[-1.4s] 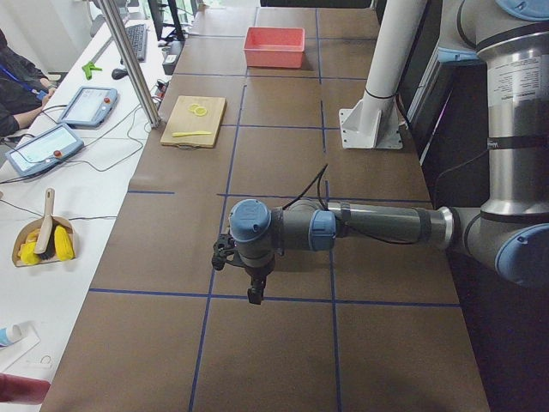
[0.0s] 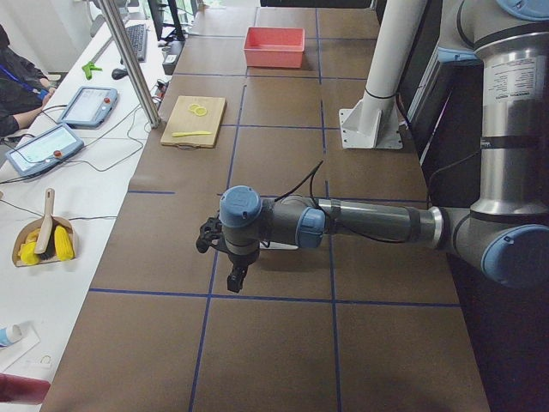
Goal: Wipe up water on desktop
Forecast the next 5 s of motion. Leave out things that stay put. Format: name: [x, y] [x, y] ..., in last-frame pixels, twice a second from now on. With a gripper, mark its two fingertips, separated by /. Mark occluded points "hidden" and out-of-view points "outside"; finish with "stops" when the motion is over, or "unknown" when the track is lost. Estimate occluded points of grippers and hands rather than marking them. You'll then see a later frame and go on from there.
pink cloth: hidden hidden hidden [252, 227] [252, 227] [252, 227] [251, 203] [250, 179] [249, 155] [259, 122] [265, 104]
robot's left gripper: [238, 285]/[250, 257] [233, 267]/[243, 240] [241, 239]/[245, 214] [250, 233]/[253, 209] [252, 229]/[254, 215] [253, 223]/[254, 222] [255, 211]/[255, 211] [252, 179]/[252, 179] [247, 135]/[247, 134] [260, 103]/[259, 102] [264, 90]/[263, 89]
robot's right gripper: [283, 4]/outside [282, 9]/[280, 3] [282, 9]/[280, 3] [282, 9]/[280, 3] [282, 9]/[280, 3] [282, 9]/[280, 3] [282, 9]/[280, 3] [279, 10]/[274, 4] [271, 23]/[261, 18] [268, 29]/[253, 26] [279, 40]/[260, 39]

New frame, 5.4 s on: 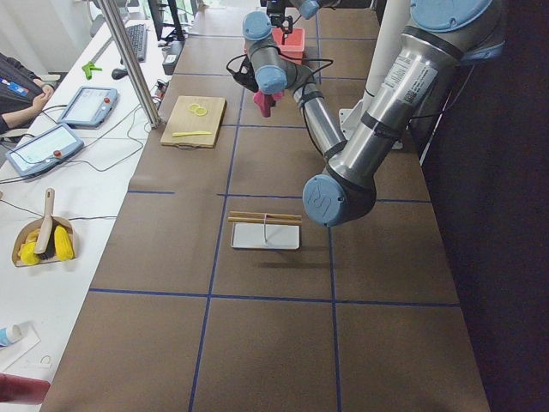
pink cloth: [267, 100] [268, 94] [271, 89] [276, 87] [280, 88] [284, 88] [279, 94] hidden hidden [275, 82] [276, 87]
robot's left gripper: [266, 84]/[265, 84] [266, 79]/[266, 78] [272, 74]/[271, 74] [275, 72]/[274, 72] [275, 71]/[274, 71] [281, 73]/[269, 66] [285, 83]/[267, 68] [276, 112]/[266, 92] [254, 151]/[256, 130] [240, 217]/[252, 196] [240, 292]/[253, 264]
robot's right gripper: [287, 55]/[266, 52] [294, 69]/[274, 63] [297, 72]/[277, 66] [295, 72]/[279, 67] [287, 71]/[286, 71] [286, 71]/[285, 71] [282, 73]/[281, 73] [276, 73]/[276, 73] [275, 69]/[274, 69] [276, 67]/[276, 67] [280, 74]/[280, 73]

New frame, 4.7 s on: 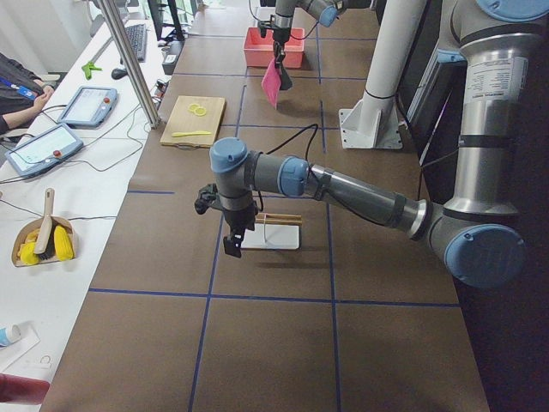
pink cloth: [275, 82] [276, 91] [277, 101] [278, 109] [280, 106] [281, 104] [279, 102] [277, 100] [276, 97] [273, 80] [272, 45]
robot's left gripper: [239, 255]/[252, 231] [246, 310]/[258, 279] [251, 314]/[259, 282] [250, 305]/[257, 273] [250, 304]/[257, 272] stops
robot's right gripper: [277, 69]/[277, 68] [284, 80]/[284, 80] [283, 93]/[283, 92] [283, 110]/[283, 110] [285, 107]/[285, 107] [285, 88]/[285, 88] [285, 77]/[285, 77] [280, 93]/[280, 93] [278, 86]/[278, 86] [275, 52]/[274, 52] [274, 22]/[274, 22]

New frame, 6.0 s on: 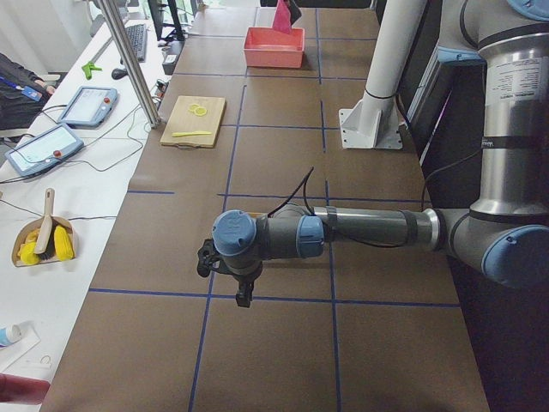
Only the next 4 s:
pink cloth: [286, 15] [283, 28] [281, 41] [280, 48] stops
robot's right gripper: [285, 2]/[285, 2] [286, 5]/outside [286, 6]/outside outside outside outside [288, 0]/outside stops

